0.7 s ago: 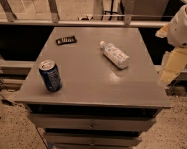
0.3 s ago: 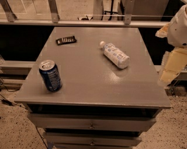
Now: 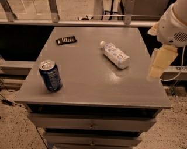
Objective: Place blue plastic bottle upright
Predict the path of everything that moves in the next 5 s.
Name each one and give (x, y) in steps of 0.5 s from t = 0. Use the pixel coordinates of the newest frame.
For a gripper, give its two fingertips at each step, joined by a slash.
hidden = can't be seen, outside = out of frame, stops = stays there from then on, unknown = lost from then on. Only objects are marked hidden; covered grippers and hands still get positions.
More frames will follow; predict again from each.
clear plastic water bottle: (116, 55) (116, 55) (116, 55) (116, 55) (116, 55) (116, 55) (116, 55) (117, 53) (117, 50) (117, 44) (120, 38)
robot gripper: (150, 79)/(149, 33) (125, 71)/(132, 32) (109, 65)/(121, 33) (101, 61)/(117, 34) (100, 57)/(117, 35) (100, 58)/(120, 38) (103, 57)/(118, 43) (105, 54)/(116, 46) (105, 51)/(114, 44) (106, 45)/(112, 38) (110, 38)/(115, 29)

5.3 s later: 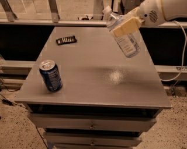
clear plastic water bottle: (122, 33) (121, 35) (115, 42) (112, 45) (111, 48) (111, 51) (111, 54) (111, 56) (110, 58) (115, 57) (112, 57)
robot gripper: (112, 34)/(117, 24) (113, 36)/(119, 24) (110, 44)/(115, 31) (108, 48)/(113, 34) (107, 51)/(112, 38) (107, 55)/(112, 41) (107, 58)/(112, 44) (106, 60)/(112, 45) (106, 61)/(112, 46) (109, 69)/(116, 44) (116, 77)/(120, 43)

